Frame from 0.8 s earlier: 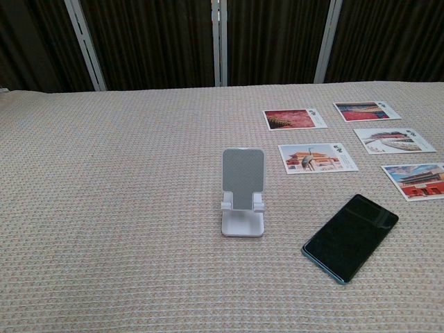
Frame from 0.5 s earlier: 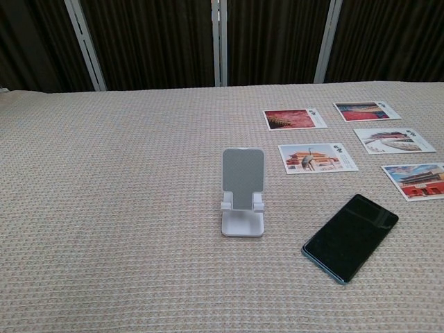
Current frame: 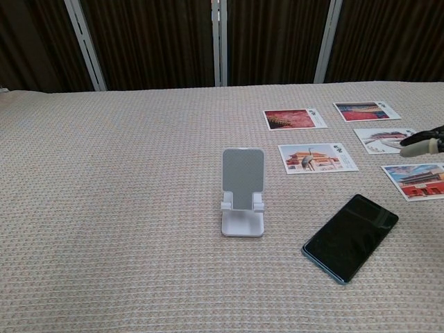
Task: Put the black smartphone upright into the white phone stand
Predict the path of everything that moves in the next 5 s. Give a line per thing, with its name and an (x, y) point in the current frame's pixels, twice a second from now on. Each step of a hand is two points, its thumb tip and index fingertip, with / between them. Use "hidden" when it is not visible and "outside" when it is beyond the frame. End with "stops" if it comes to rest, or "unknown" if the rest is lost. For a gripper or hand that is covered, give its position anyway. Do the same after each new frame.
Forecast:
black smartphone: (350, 238) (350, 238) (350, 238) (360, 241) (358, 223) (341, 138) (292, 122) (251, 133) (242, 146) (250, 153) (250, 155)
five-fingered robot hand: (443, 194)/(401, 153) (424, 245)/(336, 200) (413, 266)/(316, 224) (393, 261)/(325, 233) (384, 238)/(325, 214) (367, 154)/(308, 138) (319, 146)/(257, 142) (278, 162)/(215, 166) (268, 176)/(209, 180) (275, 180)/(217, 185) (281, 185)/(196, 185)

